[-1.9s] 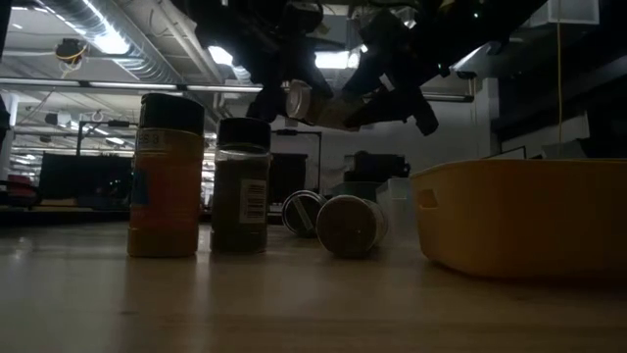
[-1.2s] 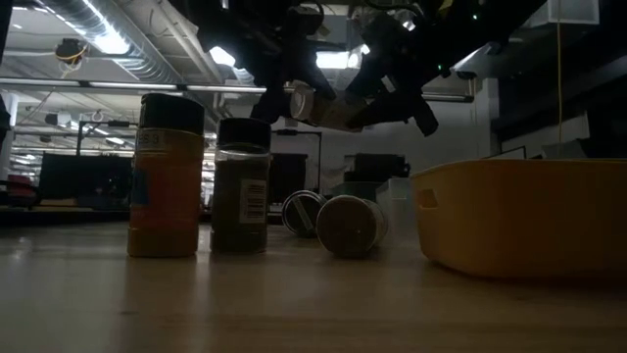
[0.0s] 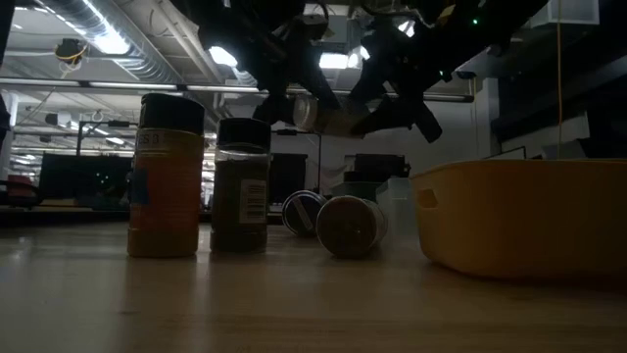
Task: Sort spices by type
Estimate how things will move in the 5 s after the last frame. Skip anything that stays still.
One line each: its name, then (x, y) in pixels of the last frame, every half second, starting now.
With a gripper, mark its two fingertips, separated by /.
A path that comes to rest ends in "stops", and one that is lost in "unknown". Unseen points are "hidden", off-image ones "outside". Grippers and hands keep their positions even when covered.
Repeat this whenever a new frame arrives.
white-capped spice jar: (331, 118) (341, 127) (349, 132) (370, 125) (404, 119) (420, 116) (422, 111) (427, 108) (439, 117) (460, 143) (459, 169)
robot's left gripper: (323, 134)/(337, 115) (335, 142)/(349, 122) (340, 145)/(359, 123) (343, 103)/(356, 82) (339, 106)/(354, 96) (364, 129)/(383, 122) (384, 118)/(404, 108) (396, 108)/(416, 97) (395, 117)/(415, 108) stops
robot's right gripper: (352, 131)/(343, 113) (362, 140)/(352, 121) (372, 152)/(359, 134) (387, 131)/(379, 115) (438, 129)/(436, 118) (435, 133)/(440, 127) (428, 127)/(434, 123) (427, 128)/(432, 125) (434, 128)/(441, 123) (459, 160)/(472, 158) (462, 185)/(476, 182)

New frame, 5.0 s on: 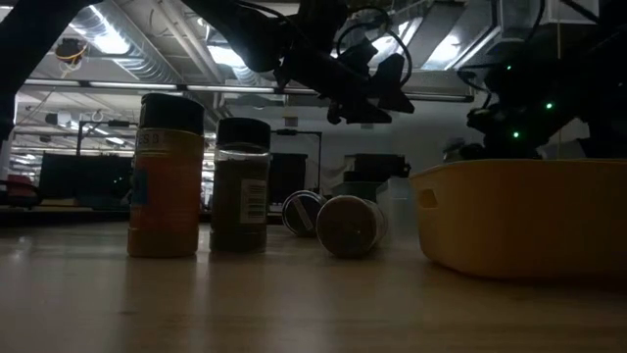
white-capped spice jar: (459, 169) (454, 181) (453, 187) hidden hidden hidden hidden hidden hidden hidden hidden
robot's right gripper: (462, 185)/(476, 182) (458, 201)/(472, 197) (454, 207)/(467, 204) (451, 205)/(465, 202) (451, 206)/(465, 203) (447, 206)/(464, 202) (450, 208)/(464, 205) (453, 211)/(467, 209) (453, 212)/(469, 210) (455, 213)/(471, 211) (453, 206)/(468, 205)

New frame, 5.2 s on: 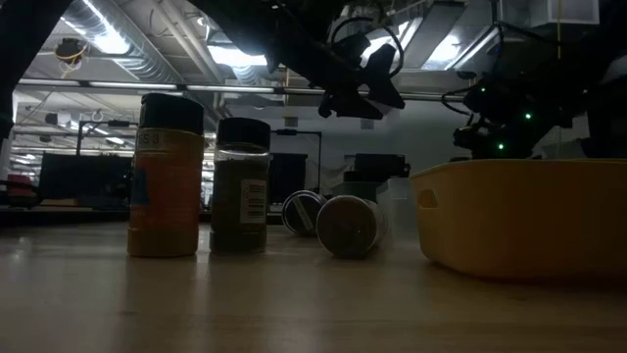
robot's left gripper: (384, 116)/(404, 107) (371, 122)/(390, 113) (323, 141)/(343, 134) (271, 160)/(286, 144) (259, 151)/(268, 129) (252, 142)/(259, 113) (249, 141)/(255, 112) (243, 138)/(245, 106) (247, 140)/(248, 114) (246, 147)/(241, 128) (254, 161)/(249, 146)
robot's right gripper: (455, 205)/(470, 204) (468, 201)/(483, 198) (479, 190)/(493, 186) stops

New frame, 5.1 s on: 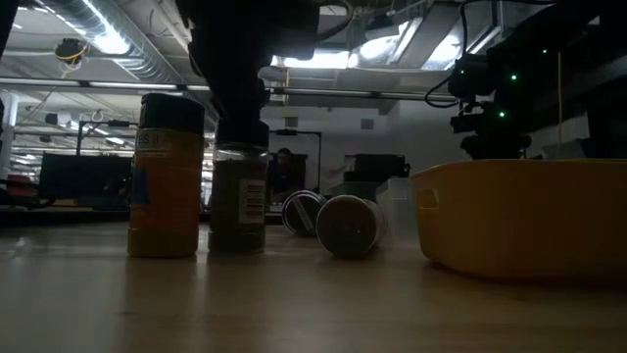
black-capped green herb jar with barcode: (238, 186) (241, 186) (321, 119) (343, 120) (365, 122) (365, 142) (360, 167) (355, 194) (353, 199) stops
robot's left gripper: (255, 161)/(251, 148) (258, 158)/(257, 149) (328, 98)/(333, 85) (359, 80)/(368, 74) (365, 104)/(375, 99) (366, 141)/(376, 137) (353, 155)/(363, 151) (350, 179)/(360, 176) (343, 180)/(354, 177) stops
robot's right gripper: (480, 190)/(492, 186) (480, 190)/(492, 186) (480, 190)/(492, 186) (480, 190)/(492, 186) (471, 179)/(484, 176) (453, 156)/(466, 154) stops

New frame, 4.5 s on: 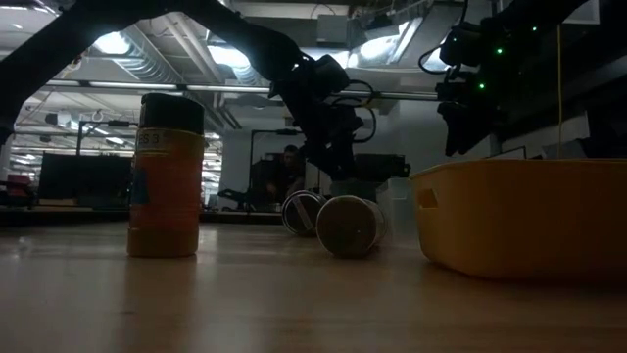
brown spice jar: (352, 227) (352, 227) (352, 227) (352, 227) (352, 227) (352, 227) (352, 227) (352, 227) (352, 227) (371, 228) (374, 228)
robot's left gripper: (344, 180)/(355, 177) (344, 179)/(354, 177) (343, 179)/(356, 176) (342, 176)/(356, 172) (312, 142)/(327, 133) (306, 117)/(327, 100) (315, 128)/(347, 105) (319, 181)/(358, 156) (328, 191)/(367, 166) (336, 220)/(378, 196) (352, 220)/(395, 193)

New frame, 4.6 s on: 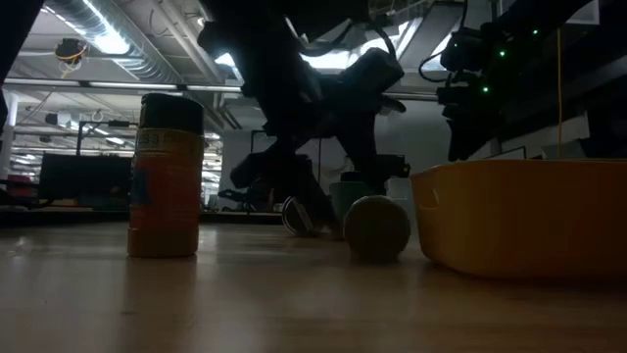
brown spice jar: (376, 228) (373, 228) (370, 227) (366, 227) (358, 185) (355, 149) (364, 123) (380, 109) (386, 103) stops
robot's left gripper: (336, 225)/(379, 201) (352, 221)/(395, 193) (361, 240)/(405, 212) (357, 256)/(396, 235) (360, 226)/(381, 210) (355, 152)/(369, 135) (370, 135)/(381, 121) (382, 123)/(391, 108) (394, 109)/(401, 94) (394, 108)/(401, 94) (390, 114)/(403, 90)
robot's right gripper: (453, 161)/(465, 160) (454, 162)/(465, 161) (454, 162)/(465, 161) (453, 162)/(465, 161) (440, 153)/(446, 158) (430, 119)/(422, 132) (424, 95)/(405, 107) (408, 86)/(387, 91) (411, 81)/(388, 86) (412, 85)/(391, 90) (412, 86)/(392, 91)

